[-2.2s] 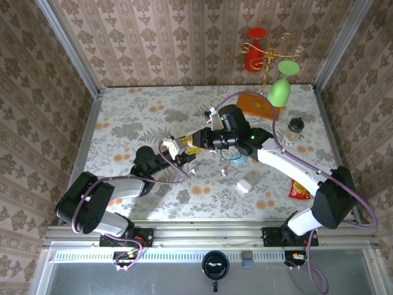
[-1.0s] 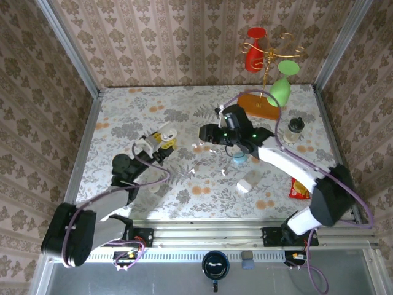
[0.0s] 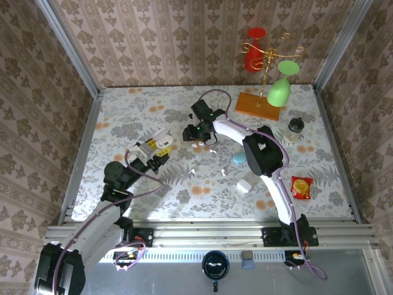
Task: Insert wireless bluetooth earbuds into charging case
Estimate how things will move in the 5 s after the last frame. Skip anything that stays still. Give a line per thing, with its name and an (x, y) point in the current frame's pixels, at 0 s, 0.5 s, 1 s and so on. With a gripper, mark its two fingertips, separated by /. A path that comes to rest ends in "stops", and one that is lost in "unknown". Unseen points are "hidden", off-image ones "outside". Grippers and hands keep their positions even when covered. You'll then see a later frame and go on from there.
pinkish white charging case: (163, 139) (164, 139) (164, 139) (166, 140) (173, 143) (184, 141) stops
pinkish white earbud: (195, 146) (194, 147) (194, 147) (197, 148) hidden hidden hidden hidden hidden hidden (186, 144)
robot's left gripper: (163, 139)/(169, 145) (164, 139)/(170, 145) (165, 140)/(171, 145) (167, 141)/(172, 146) (172, 144)/(177, 150) (184, 143)/(188, 148) stops
robot's right gripper: (186, 139)/(194, 139) (188, 144)/(195, 144) (191, 145)/(194, 145) (195, 146)/(198, 146) (201, 132)/(204, 131) (194, 136)/(197, 134) (188, 136)/(191, 134) (187, 138)/(190, 136) (185, 140)/(194, 135) (185, 131)/(196, 125) (178, 130)/(189, 124)

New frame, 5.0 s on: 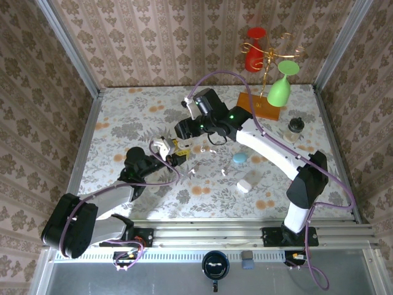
pinkish white charging case: (184, 141) (183, 140) (184, 137) (186, 134) (188, 132) (193, 132) (216, 135) (228, 145) (229, 146) stops
robot's left gripper: (185, 142)/(189, 148) (183, 140)/(188, 145) (184, 131)/(188, 136) (187, 131)/(192, 137) (189, 131)/(193, 137) (183, 129)/(194, 144) (175, 135)/(191, 152) (163, 142)/(182, 153) (153, 155)/(174, 158) (142, 174)/(164, 170) (144, 190)/(162, 183)
robot's right gripper: (178, 130)/(189, 124) (188, 138)/(200, 133) (197, 135)/(206, 139) (193, 129)/(196, 134) (191, 130)/(192, 133) (196, 128)/(197, 130) (222, 130)/(224, 133) (231, 141)/(234, 145) (234, 132)/(243, 138) (227, 138)/(238, 142) (224, 138)/(235, 143)

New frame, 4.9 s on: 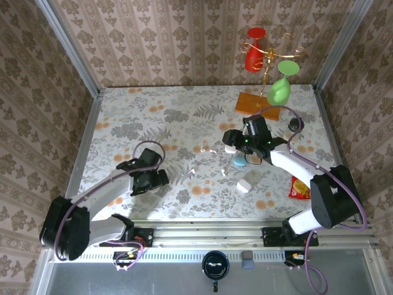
cream round charging case: (154, 187) (154, 187) (154, 187) hidden (166, 149) (164, 150) (162, 151) (166, 147) (189, 143) (198, 150) (198, 157)
robot's left gripper: (144, 187)/(163, 180) (148, 189)/(163, 184) (150, 187)/(158, 183) (156, 164)/(163, 158) (163, 148)/(168, 141) (164, 150)/(167, 142) (162, 149)/(165, 142) (161, 150)/(167, 136) (162, 133)/(175, 133) (189, 146)/(195, 163) (193, 151)/(196, 166)
robot's right gripper: (225, 138)/(235, 142) (223, 139)/(233, 143) (218, 141)/(229, 145) (200, 146)/(210, 144) (178, 150)/(187, 146) (168, 148)/(176, 143) (164, 149)/(166, 148) (169, 147)/(170, 146) (194, 139)/(195, 137) (202, 155)/(202, 153) (202, 162)/(202, 159)

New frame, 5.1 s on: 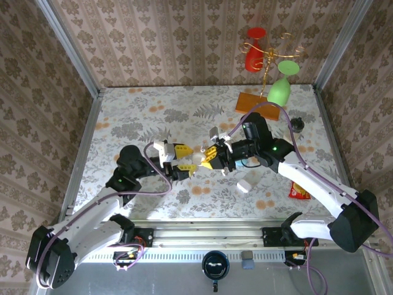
cream round charging case: (198, 158) (198, 158) (197, 154) (195, 153) (193, 152) (191, 152) (190, 155) stops
white stemmed earbud: (223, 172) (223, 172) (223, 172) (223, 172) (223, 172) (223, 172) (223, 172) (223, 172) (223, 173) (223, 170) (208, 144)
robot's left gripper: (193, 151)/(196, 165) (197, 156)/(198, 161) (197, 153)/(197, 157) (197, 156)/(198, 159) (191, 152)/(192, 155) (188, 152)/(190, 156) (188, 157)/(189, 160) stops
robot's right gripper: (203, 162)/(202, 159) (202, 161)/(202, 159) (201, 153)/(204, 143) (204, 141)/(210, 130) (216, 135)/(226, 130) (215, 158)/(225, 156) (220, 167)/(228, 164) (220, 169)/(226, 166) (222, 171)/(225, 169) (221, 166)/(223, 165) (209, 141)/(210, 140)

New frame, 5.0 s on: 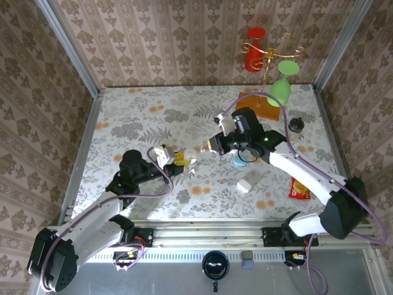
cream round charging case: (189, 157) (191, 157) (191, 155) (191, 153) (190, 151) (186, 149) (185, 149) (184, 151) (185, 152) stops
white stemmed earbud: (208, 144) (199, 148) (195, 152) (194, 153) (193, 153) (189, 152) (188, 153) (187, 154) (188, 155) stops
robot's left gripper: (187, 157)/(188, 160) (189, 157)/(190, 160) (190, 155)/(191, 158) (189, 154)/(190, 156) (189, 151)/(190, 154) (184, 150)/(185, 153) (181, 150)/(183, 152) (182, 152)/(183, 155) (183, 154)/(184, 156) stops
robot's right gripper: (209, 141)/(210, 140) (199, 145)/(200, 144) (195, 149)/(196, 148) (194, 148)/(194, 147) (193, 150)/(196, 143) (208, 137)/(216, 132) (206, 147)/(216, 146) (206, 151)/(215, 147) (209, 152)/(215, 148) stops

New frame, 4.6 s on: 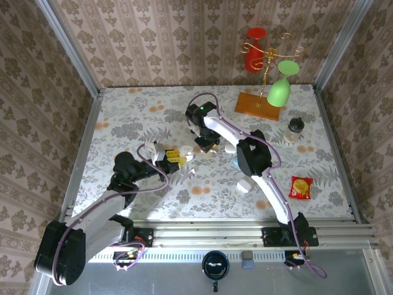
cream round charging case: (186, 153) (186, 153) (186, 153) (186, 151) (185, 149) (185, 148) (186, 147) (185, 147) stops
white stemmed earbud: (213, 151) (213, 152) hidden hidden (204, 133) (191, 143) (185, 144) (184, 145) (184, 146) hidden hidden
robot's left gripper: (184, 155)/(185, 157) (184, 155)/(185, 158) (184, 155)/(185, 158) (183, 153)/(184, 155) (183, 150)/(184, 152) (184, 148)/(185, 151) (184, 148)/(186, 151) (184, 147)/(185, 150) stops
robot's right gripper: (209, 150)/(213, 146) (210, 151)/(213, 148) (211, 151)/(213, 149) (212, 145)/(214, 144) (205, 130)/(207, 129) (191, 140)/(192, 139) (184, 140)/(185, 139) (184, 142)/(185, 141) (185, 142)/(185, 141) (184, 143)/(186, 140) (185, 142)/(191, 135)

